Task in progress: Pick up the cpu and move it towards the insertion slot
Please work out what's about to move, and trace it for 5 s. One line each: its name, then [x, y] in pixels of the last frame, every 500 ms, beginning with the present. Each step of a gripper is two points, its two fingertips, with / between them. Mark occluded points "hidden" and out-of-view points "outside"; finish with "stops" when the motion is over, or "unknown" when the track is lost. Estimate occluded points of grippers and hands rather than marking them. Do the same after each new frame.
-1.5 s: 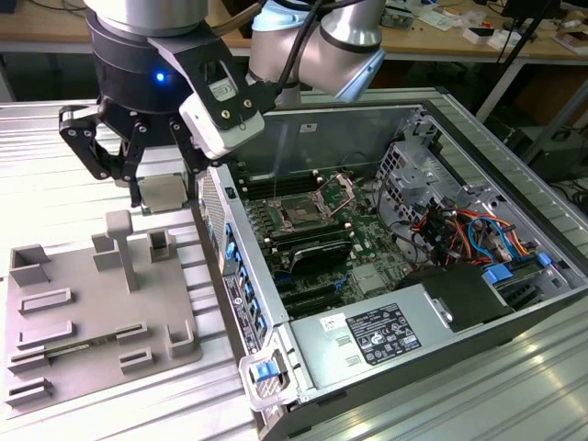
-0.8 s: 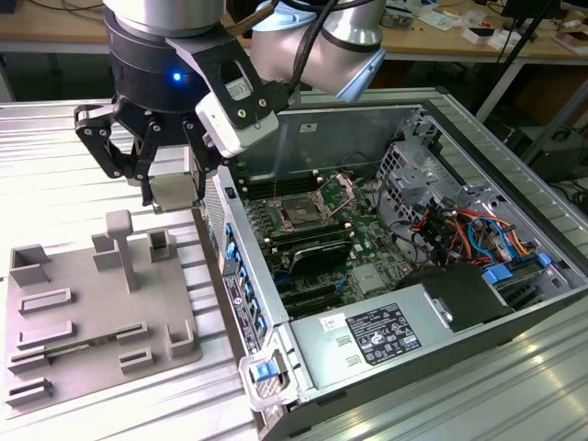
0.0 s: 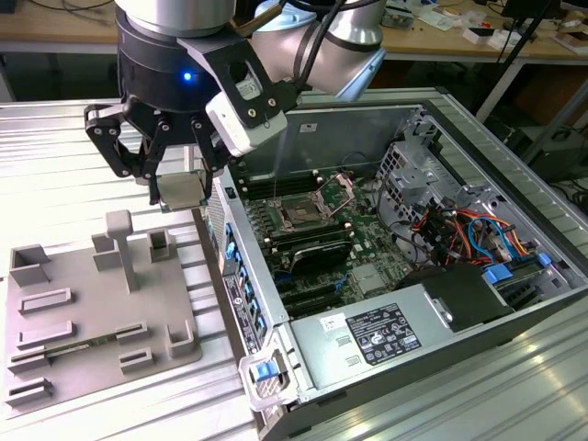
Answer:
square silver CPU chip: [181, 190] [188, 189] [195, 188] [202, 187] [213, 184] [232, 178] [251, 172] [270, 166] [280, 162] [284, 160] [287, 157]
gripper: [204, 200]/[160, 206] [209, 199]/[167, 205] [215, 198]/[172, 204] [220, 197]/[178, 204] [228, 196]/[187, 202] [236, 195]/[196, 201] [280, 177]/[244, 182] [288, 173]/[253, 178] [293, 171]/[259, 175] [296, 168]/[262, 172] [298, 167]/[264, 171]

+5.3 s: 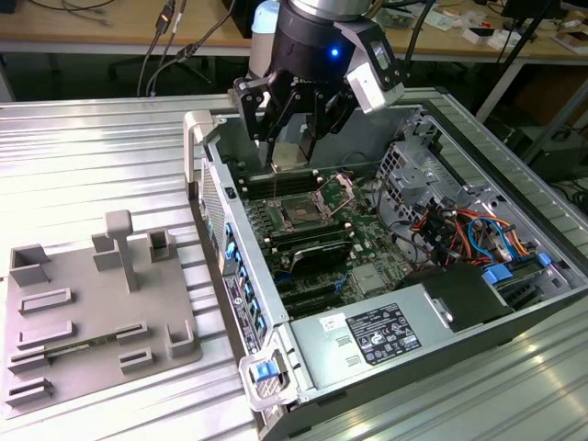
square silver CPU chip: [288, 155] [291, 153] [293, 150] [299, 147] [307, 144] [315, 140] [318, 137] [317, 134] [316, 131] stops
gripper: [299, 165]/[266, 169] [300, 162]/[267, 166] [303, 157]/[271, 161] [310, 155]/[279, 159] [317, 152]/[286, 156] [325, 148]/[295, 151] [329, 142]/[300, 145] [328, 139]/[299, 142] stops

